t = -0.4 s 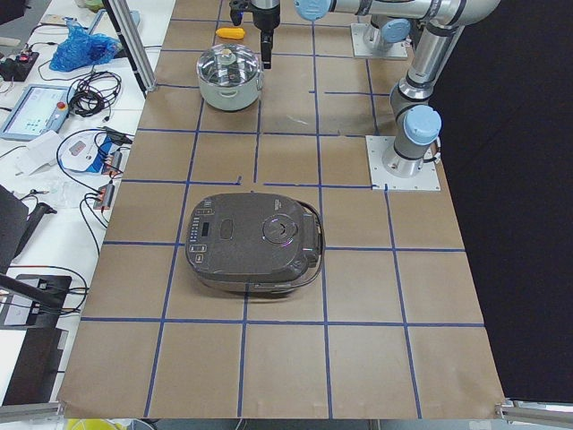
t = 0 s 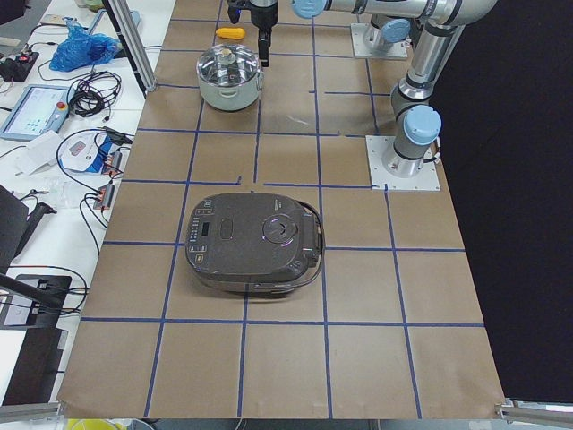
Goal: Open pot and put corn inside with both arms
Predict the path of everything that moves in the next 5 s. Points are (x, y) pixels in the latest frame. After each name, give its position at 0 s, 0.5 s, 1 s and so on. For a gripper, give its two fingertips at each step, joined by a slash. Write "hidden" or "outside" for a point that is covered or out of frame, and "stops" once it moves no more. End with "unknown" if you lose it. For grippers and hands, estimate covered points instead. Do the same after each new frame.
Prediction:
glass pot lid: (227, 64) (227, 64) (227, 64) (227, 64) (227, 64) (227, 64) (227, 64) (227, 64) (222, 83) (215, 105) (212, 126)
left gripper: (265, 67)/(265, 59) (257, 64)/(258, 56) (250, 61)/(250, 53) (242, 59)/(243, 51) (233, 59)/(234, 51) (225, 58)/(226, 50) (225, 59)/(226, 53) (225, 60)/(226, 55) (218, 80)/(220, 75) (211, 102)/(213, 97) (207, 123)/(209, 117)
right gripper: outside outside outside outside outside outside outside (229, 37)/(229, 30) (227, 42)/(227, 35) (225, 48)/(225, 42) (223, 55)/(223, 49)

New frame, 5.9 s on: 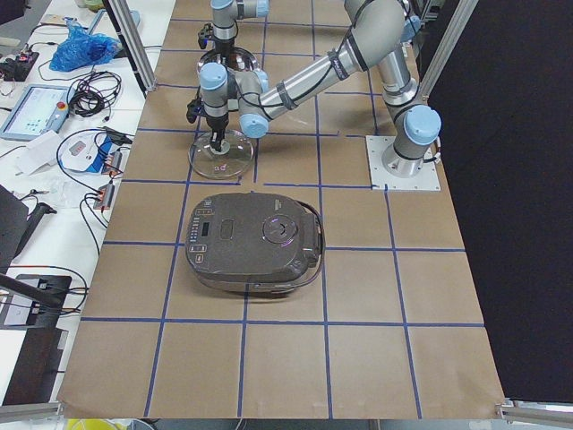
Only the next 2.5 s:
left gripper: (218, 150)/(220, 144) (221, 138)/(224, 130) (240, 106)/(245, 96) (255, 82)/(262, 69) (259, 73)/(267, 58) (261, 67)/(270, 49)
right gripper: (225, 76)/(225, 71) (242, 30)/(242, 24) outside outside outside outside

